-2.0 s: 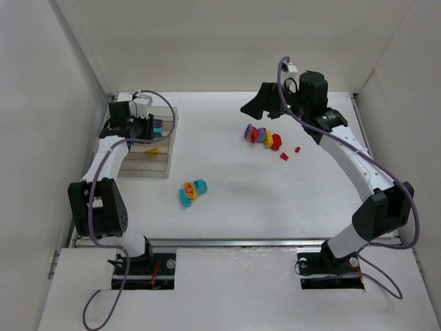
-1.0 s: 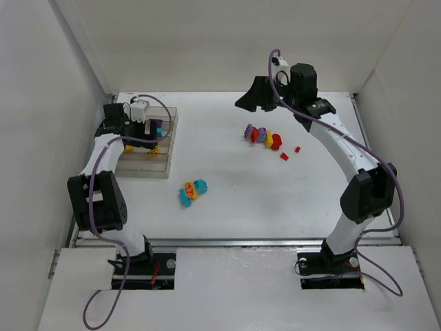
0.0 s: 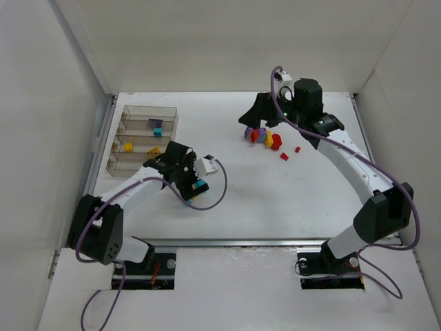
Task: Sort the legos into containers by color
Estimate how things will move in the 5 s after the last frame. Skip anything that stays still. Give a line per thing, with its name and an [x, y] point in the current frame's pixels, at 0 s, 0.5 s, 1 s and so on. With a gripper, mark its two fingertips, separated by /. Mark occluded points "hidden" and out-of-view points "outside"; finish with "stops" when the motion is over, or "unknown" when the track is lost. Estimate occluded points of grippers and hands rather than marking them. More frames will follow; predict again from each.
rounded teal lego: [200, 186] [200, 186] [201, 185] [210, 170] [223, 146] [221, 140] [224, 134] [236, 115] [233, 117] [234, 126] [234, 147]
yellow lego with orange print: [191, 190] hidden hidden hidden [216, 155] [216, 151] [213, 155] [202, 171] [196, 178] [198, 173] hidden
rectangular teal lego: [185, 198] [185, 198] [185, 197] [196, 185] [210, 166] [211, 162] [208, 167] [197, 182] [192, 191] [195, 179] [196, 160]
robot's left gripper: [189, 173]/[197, 195] [190, 177]/[197, 199] [190, 184]/[194, 198] [201, 153]/[206, 168] [219, 146]/[220, 163] [218, 140]/[220, 157] [217, 144]/[219, 161] [198, 167]/[203, 180] [190, 178]/[197, 190] [194, 150]/[205, 160] [187, 136]/[200, 142]
robot's right gripper: [239, 119]/[254, 115] [238, 118]/[254, 114] [237, 117]/[252, 113] [241, 116]/[257, 110] [232, 138]/[236, 120] [218, 154]/[221, 139] [219, 149]/[221, 141] [233, 123]/[237, 119] [230, 124]/[234, 121] [234, 128]/[241, 126] [234, 162]/[241, 160]

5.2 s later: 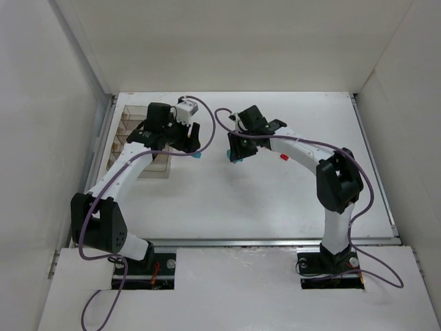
rounded teal lego: [234, 156] [187, 113] [173, 115] [182, 114] [206, 109] [205, 127] [202, 137] [200, 141] [199, 140] [169, 130] hidden
yellow lego with orange print: hidden [181, 174] hidden [183, 188] stops
rectangular teal lego: [196, 152] [182, 182] [179, 193] stops
robot's left gripper: [186, 139]/[199, 146] [175, 169]/[187, 178] [176, 182]/[184, 193] [180, 169]/[193, 189] [173, 107]/[192, 131] [193, 121]/[200, 142] [195, 130]/[199, 150] [197, 137]/[199, 149] [197, 139]/[199, 149] [162, 134]/[168, 137] [136, 124]/[143, 125]
robot's right gripper: [231, 160]/[237, 158] [183, 110]/[188, 109] [167, 128]/[171, 129] [170, 121]/[173, 121] [210, 113]/[212, 109] [204, 138]/[205, 129] [202, 146]/[203, 137] [200, 150]/[200, 140] [201, 155]/[201, 134] [213, 130]/[228, 112] [212, 129]/[228, 113]

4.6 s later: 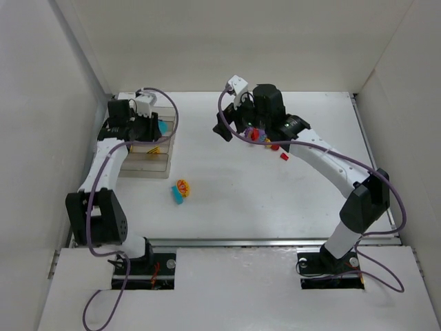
rounded teal lego: [161, 127] hidden hidden hidden [136, 131] stops
yellow lego with orange print: [183, 188] [183, 188] [183, 188] [183, 188] [183, 188] [183, 188] [183, 189] [187, 180] [196, 156] [202, 135] [203, 128]
rectangular teal lego: [177, 195] [177, 195] [177, 195] [177, 195] [177, 195] [177, 195] [177, 195] hidden [192, 161] [200, 149] [200, 145]
robot's left gripper: [153, 132]/[161, 134] [134, 126]/[142, 126] [131, 131]/[144, 132] [130, 126]/[151, 130] [164, 162]/[173, 187] [173, 184]/[178, 208] [173, 181]/[181, 203] [177, 187]/[181, 201] [186, 161]/[192, 175] [196, 136]/[204, 153] [194, 132]/[203, 149]
robot's right gripper: [213, 128]/[229, 112] [212, 129]/[228, 113] [211, 130]/[227, 114] [211, 131]/[226, 115] [218, 136]/[234, 121] [219, 143]/[235, 127] [219, 141]/[235, 126] [217, 139]/[233, 123] [236, 115]/[259, 107] [203, 131]/[214, 116] [197, 138]/[207, 125]

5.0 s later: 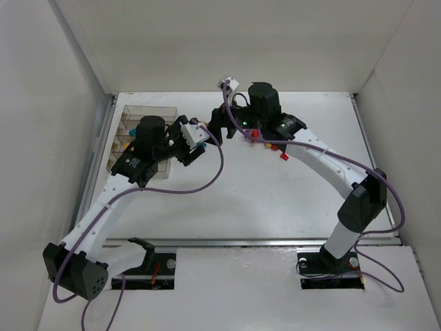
yellow lego with orange print: [203, 128] [200, 125] [209, 116] [224, 112] [231, 104] [230, 103] [226, 116] [219, 140] [213, 147] [210, 144] [182, 139]
rectangular teal lego: [200, 145] [198, 144] [195, 146] [159, 127] [151, 130] [151, 132] [150, 132] [150, 132] hidden hidden hidden
robot's left gripper: [194, 132]/[203, 148] [192, 131]/[202, 147] [187, 136]/[198, 151] [143, 129]/[158, 132] [143, 126]/[157, 128] [138, 128]/[160, 131] [145, 106]/[167, 118] [205, 124]/[205, 152] [213, 140]/[212, 155] [209, 142]/[210, 150] [161, 136]/[167, 139]
robot's right gripper: [197, 138]/[207, 125] [199, 132]/[202, 128] [209, 119]/[215, 116] [223, 115]/[229, 113] [230, 107]/[237, 106] [229, 106]/[235, 104] [230, 116]/[235, 111] [221, 147]/[222, 137] [215, 154]/[214, 144] [215, 160]/[216, 133] [215, 147]/[226, 125]

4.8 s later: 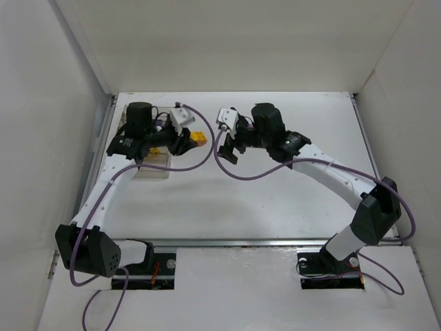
yellow lego with orange print: [198, 139] [162, 139] hidden hidden [138, 145] [138, 145] hidden hidden hidden hidden hidden
tiny red lego: hidden hidden hidden hidden [298, 149] [298, 149] [298, 149] [298, 149] [298, 149] [297, 147] [293, 140]
robot's left gripper: [193, 136]/[197, 143] [140, 138]/[147, 139] [132, 142]/[139, 142] [123, 147]/[146, 145] [116, 118]/[142, 125] [130, 100]/[157, 112] [161, 111]/[183, 125] [158, 109]/[181, 121] [156, 109]/[180, 121] [155, 109]/[179, 121] [165, 108]/[186, 124]
robot's right gripper: [215, 153]/[222, 129] [214, 144]/[225, 123] [213, 145]/[225, 123] [216, 126]/[230, 107] [259, 76]/[284, 67] [292, 92]/[313, 95] [290, 132]/[302, 139] [295, 144]/[304, 150] [294, 146]/[301, 150] [297, 149]/[300, 151] [286, 130]/[289, 131]

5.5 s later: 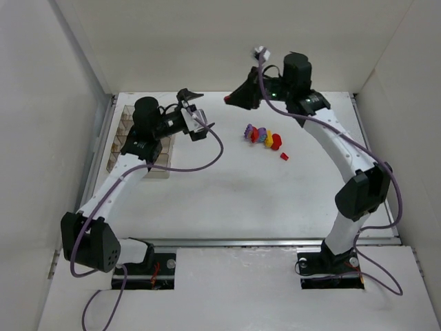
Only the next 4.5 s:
tiny red lego: [227, 99] [218, 110] [209, 121] [205, 128] [205, 128] [203, 128] [202, 129] [202, 130] [199, 132] hidden
robot's left gripper: [204, 95]/[215, 122] [204, 110]/[211, 131] [199, 113]/[206, 134] [202, 115]/[207, 129] [206, 121]/[208, 128] [204, 125]/[206, 130] [201, 120]/[206, 134] [205, 128]/[206, 132] [202, 129]/[204, 134] [175, 143]/[179, 146]
robot's right gripper: [226, 101]/[227, 98] [200, 132]/[200, 130] [202, 132]/[203, 130] [204, 132]/[204, 129] [204, 130]/[205, 128] [202, 132]/[203, 129] [201, 133]/[202, 130] [202, 133]/[202, 131] [203, 140]/[209, 127] [222, 114]/[236, 107]

